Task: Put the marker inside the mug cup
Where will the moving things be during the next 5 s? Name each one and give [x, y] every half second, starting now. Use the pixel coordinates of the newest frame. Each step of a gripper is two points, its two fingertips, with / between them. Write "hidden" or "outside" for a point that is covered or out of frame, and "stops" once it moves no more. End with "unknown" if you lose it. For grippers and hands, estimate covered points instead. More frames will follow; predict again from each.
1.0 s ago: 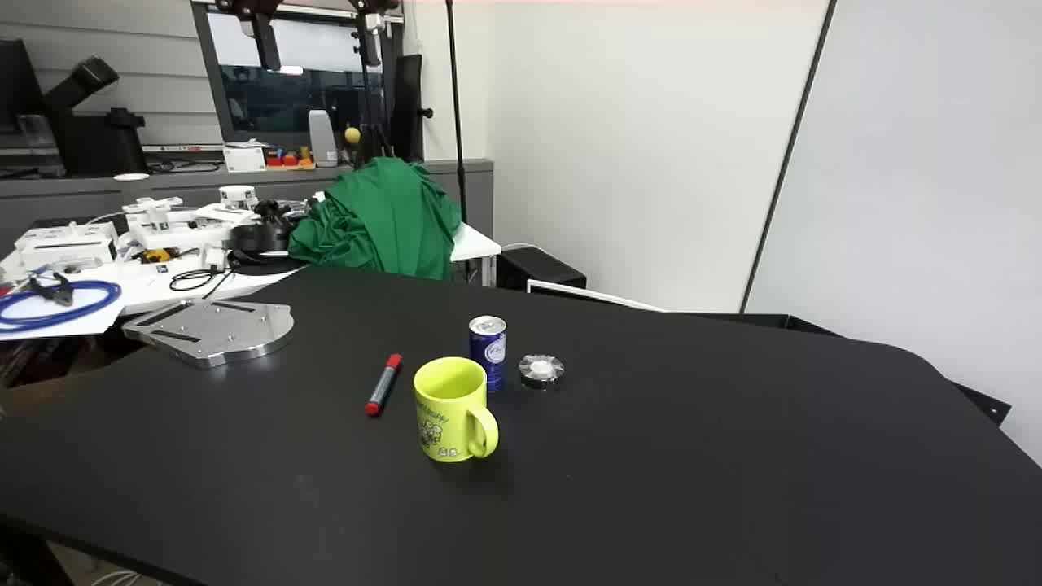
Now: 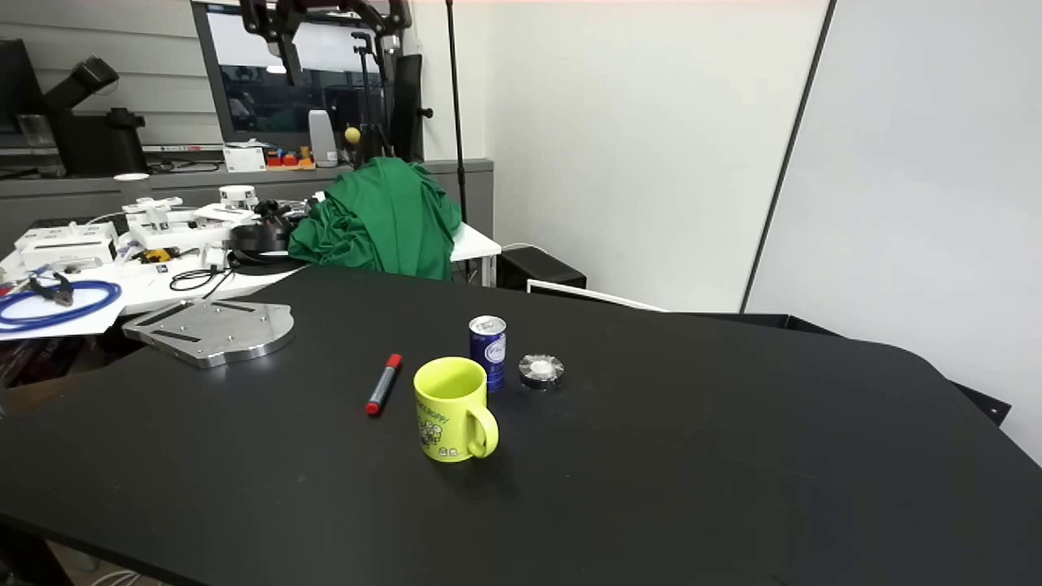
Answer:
grey marker with red ends: [384, 384] [384, 384] [384, 384] [384, 384] [384, 384] [387, 384] [399, 379] [409, 353] [391, 300] [419, 231] [445, 254]
gripper: [386, 81]/[304, 86] [409, 191]/[340, 192] [406, 282]/[344, 282] [391, 347]/[330, 347] [401, 379]/[341, 379] [407, 398]/[364, 398] [408, 387]/[394, 387] [413, 360]/[400, 359] [388, 305]/[375, 303] [417, 226]/[402, 224] [441, 244]/[426, 239]

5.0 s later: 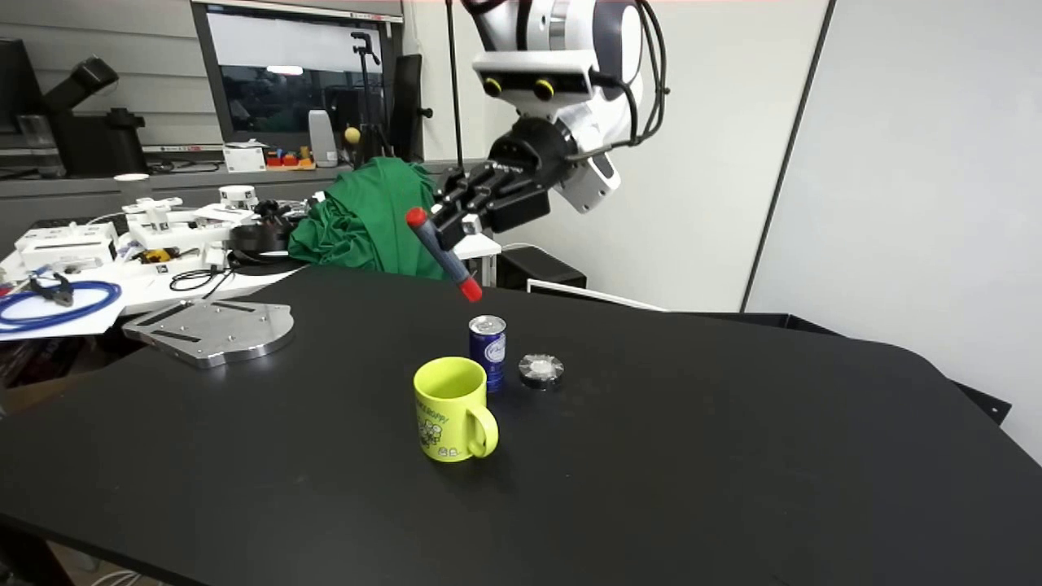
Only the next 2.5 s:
grey marker with red ends: [445, 254] [425, 320] [437, 358] [450, 398] stops
gripper: [441, 244]/[426, 239] [421, 317]/[410, 310] [430, 357]/[419, 349] [449, 380]/[427, 364] [451, 299]/[405, 272] [467, 192]/[402, 183]

